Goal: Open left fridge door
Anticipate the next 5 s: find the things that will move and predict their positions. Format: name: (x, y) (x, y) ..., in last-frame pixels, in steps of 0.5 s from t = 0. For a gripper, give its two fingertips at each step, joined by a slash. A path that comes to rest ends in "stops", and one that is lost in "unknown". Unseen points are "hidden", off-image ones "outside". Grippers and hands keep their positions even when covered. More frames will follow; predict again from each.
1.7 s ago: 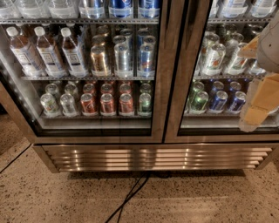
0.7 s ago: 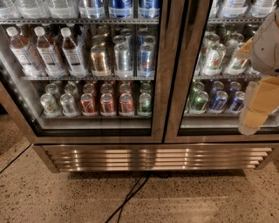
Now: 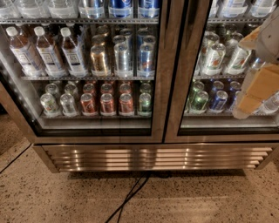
robot gripper: (238, 116)/(241, 44) (230, 90)/(235, 23) (228, 80)/(234, 14) (212, 81)/(222, 23) (200, 81)/(212, 26) (187, 78)/(200, 23) (167, 71)/(182, 13) (168, 70)/(184, 12) (166, 64)/(187, 6) (164, 58)/(189, 1) (162, 56)/(188, 1)

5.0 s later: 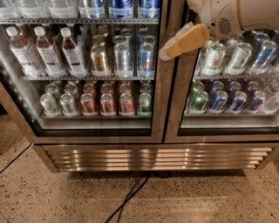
robot gripper: (162, 56)/(188, 1) (148, 52)/(184, 7) (143, 49)/(183, 7) (142, 48)/(182, 3) (141, 47)/(182, 2) (141, 44)/(182, 2) (144, 34)/(182, 2) (153, 26)/(182, 3) (158, 22)/(182, 4) (163, 19)/(181, 4) (165, 18)/(182, 5)

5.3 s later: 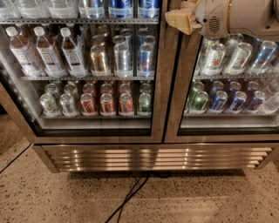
robot gripper: (167, 17)/(182, 5) (158, 27)/(181, 5) (157, 28)/(181, 6) (159, 25)/(181, 6) (162, 21)/(181, 7) (165, 19)/(181, 6) stops

